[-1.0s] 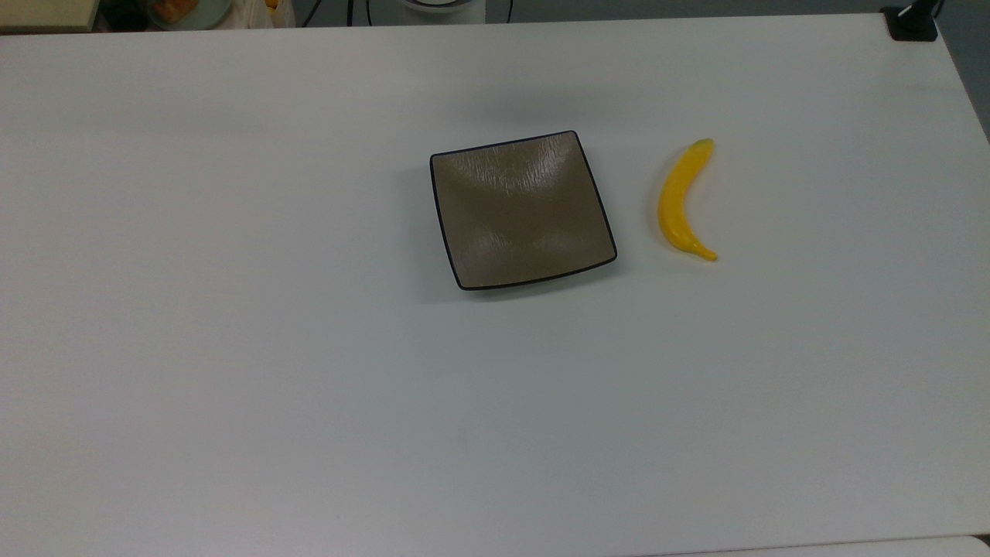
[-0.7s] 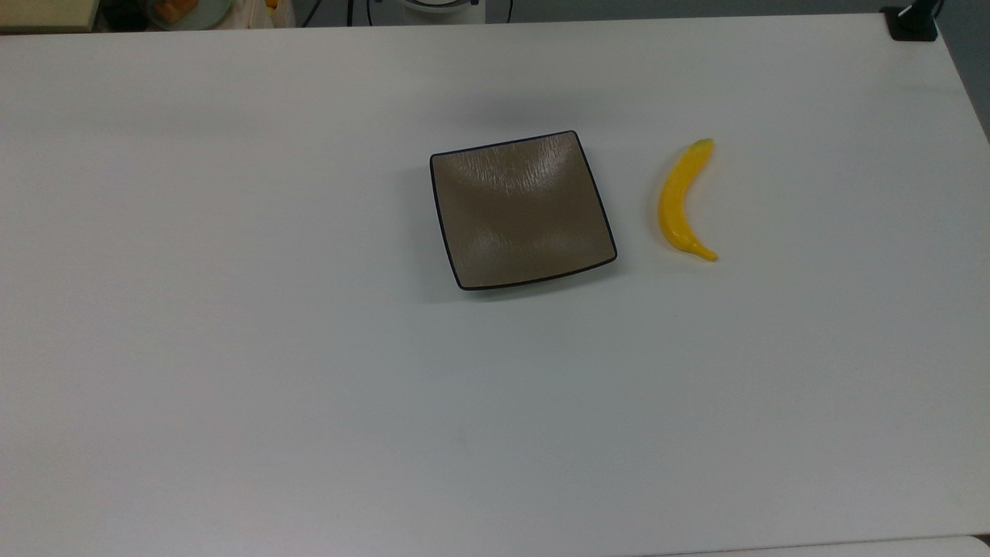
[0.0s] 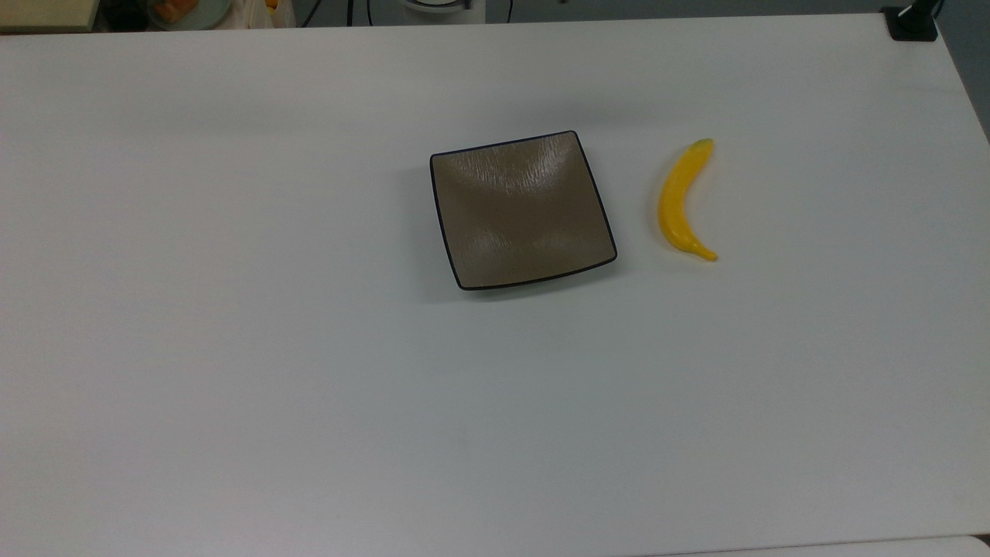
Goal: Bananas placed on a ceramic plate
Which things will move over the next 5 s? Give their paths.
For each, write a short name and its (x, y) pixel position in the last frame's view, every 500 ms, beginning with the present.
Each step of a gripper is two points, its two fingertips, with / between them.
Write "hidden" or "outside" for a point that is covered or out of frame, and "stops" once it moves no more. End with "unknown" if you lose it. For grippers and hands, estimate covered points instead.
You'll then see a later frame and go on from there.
yellow banana: (681, 201) (681, 201) (681, 201) (681, 201) (681, 201) (681, 201) (681, 201) (681, 199) (684, 196) (705, 172) (704, 102)
gripper: (472, 6)/(559, 2) outside (708, 51)/(786, 52) (702, 126)/(774, 128) (676, 162)/(741, 168) (658, 177)/(719, 185) (647, 184)/(700, 191) (650, 189)/(689, 194) (659, 191)/(679, 194) (677, 183)/(699, 185) (700, 97)/(727, 98)

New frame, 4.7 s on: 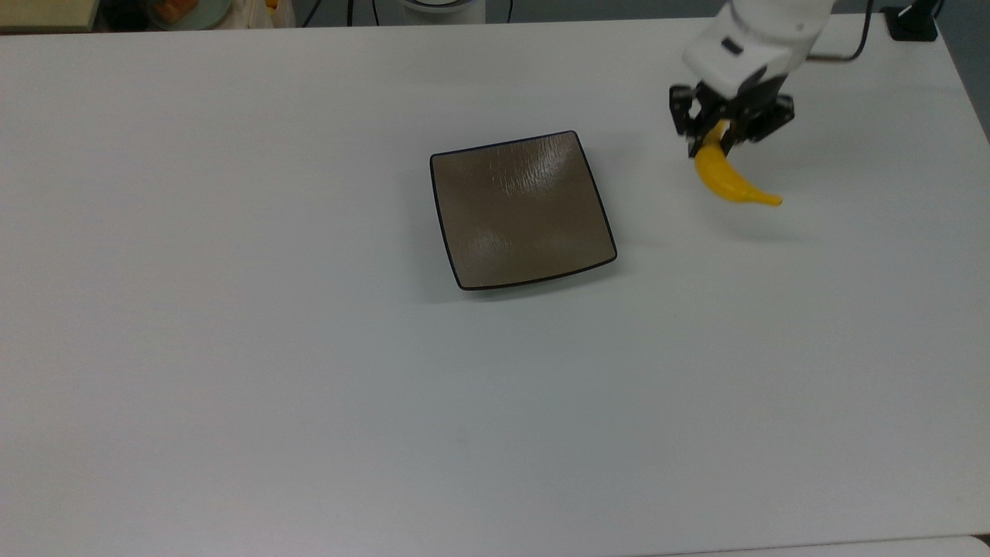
yellow banana: (722, 149) (689, 61) (633, 4) (548, 23) (507, 78) (506, 151) (504, 177) (506, 192) (508, 200) stops
gripper: (693, 155)/(717, 158) (676, 43)/(705, 42) outside (496, 24)/(525, 22) (480, 88)/(506, 86) (483, 162)/(507, 160) (481, 189)/(503, 187) (486, 197)/(507, 195) (471, 197)/(520, 193) (457, 169)/(526, 169) outside

